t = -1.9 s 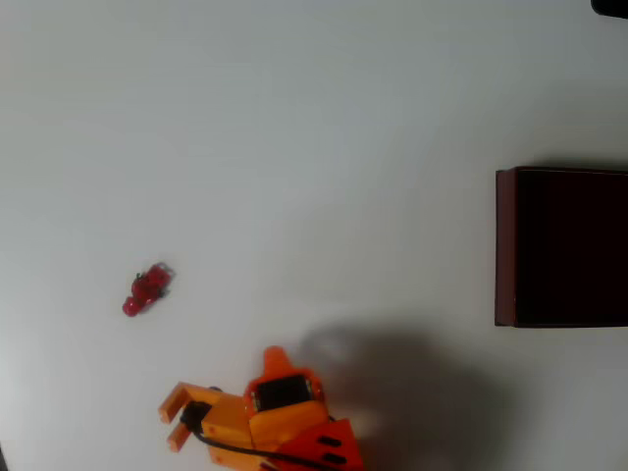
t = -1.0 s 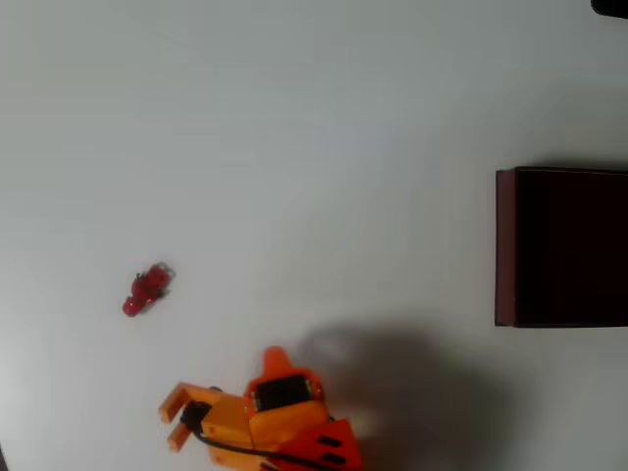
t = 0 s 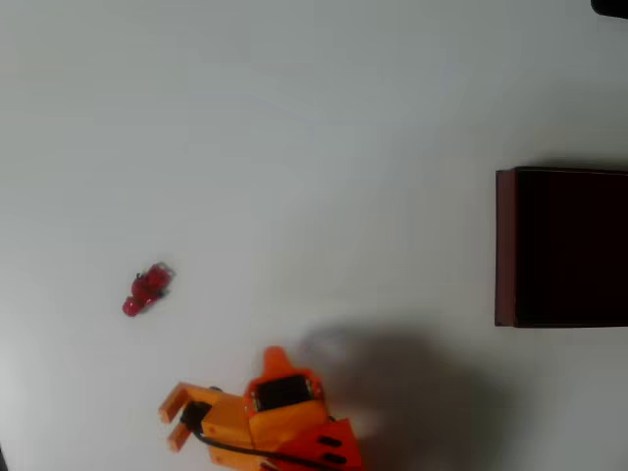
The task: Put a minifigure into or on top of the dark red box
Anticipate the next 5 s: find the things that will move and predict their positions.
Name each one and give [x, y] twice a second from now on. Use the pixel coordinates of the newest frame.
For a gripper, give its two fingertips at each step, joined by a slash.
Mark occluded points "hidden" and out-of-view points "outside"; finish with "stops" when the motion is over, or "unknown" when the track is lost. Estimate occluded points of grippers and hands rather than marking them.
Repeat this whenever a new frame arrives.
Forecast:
orange robot gripper: [277, 357]/[274, 348] [282, 357]/[287, 349] [279, 388]/[288, 385] [270, 405]/[282, 405] [254, 400]/[267, 403] [234, 392]/[251, 399] [201, 370]/[234, 386] [171, 347]/[213, 371] [147, 323]/[189, 351] [135, 304]/[175, 333] [134, 289]/[174, 316]

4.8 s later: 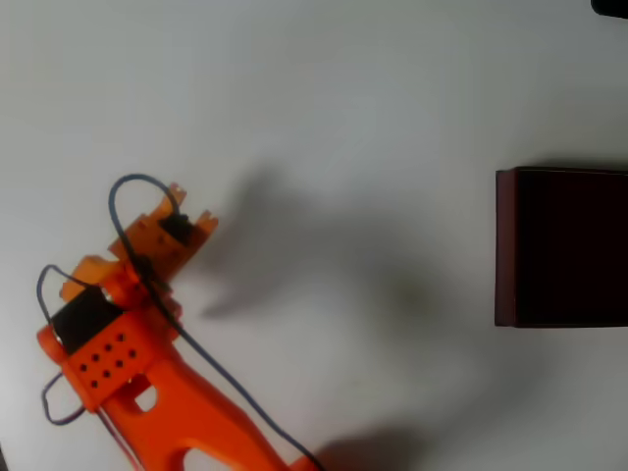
orange robot gripper: [132, 293]/[173, 322] [136, 282]/[177, 307] [140, 271]/[182, 292] [137, 274]/[177, 294] [136, 278]/[174, 296] [137, 279]/[171, 295] [138, 280]/[165, 294] [139, 283]/[158, 295] [140, 281]/[159, 294] [141, 280]/[160, 291] [188, 274]/[209, 280]

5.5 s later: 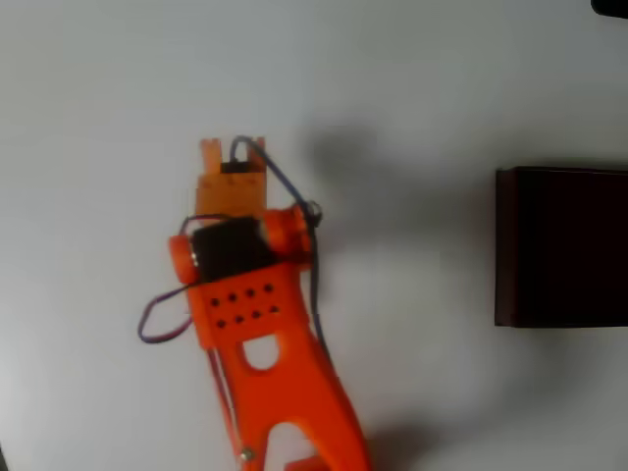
orange robot gripper: [235, 269]/[257, 269] [316, 286]/[338, 283] [397, 304]/[419, 296] [478, 307]/[499, 296] [540, 266]/[560, 256] [561, 257]/[586, 245] [558, 260]/[593, 244] [548, 266]/[586, 248] [447, 302]/[478, 281] [347, 325]/[362, 309] [292, 337]/[295, 327]

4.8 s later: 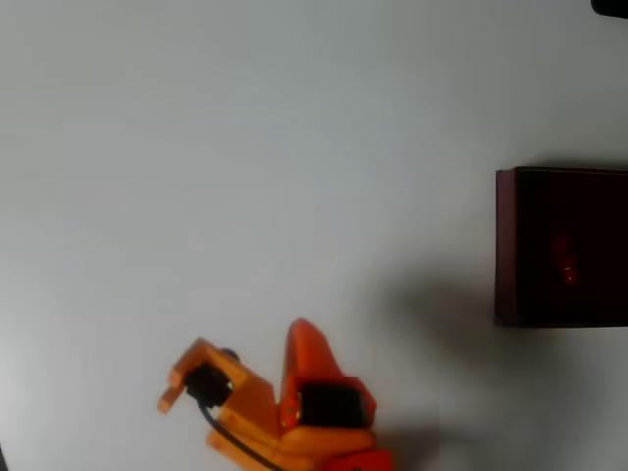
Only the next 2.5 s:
orange robot gripper: [296, 332]/[300, 321] [286, 345]/[287, 336] [277, 356]/[275, 347] [276, 357]/[273, 348] stops

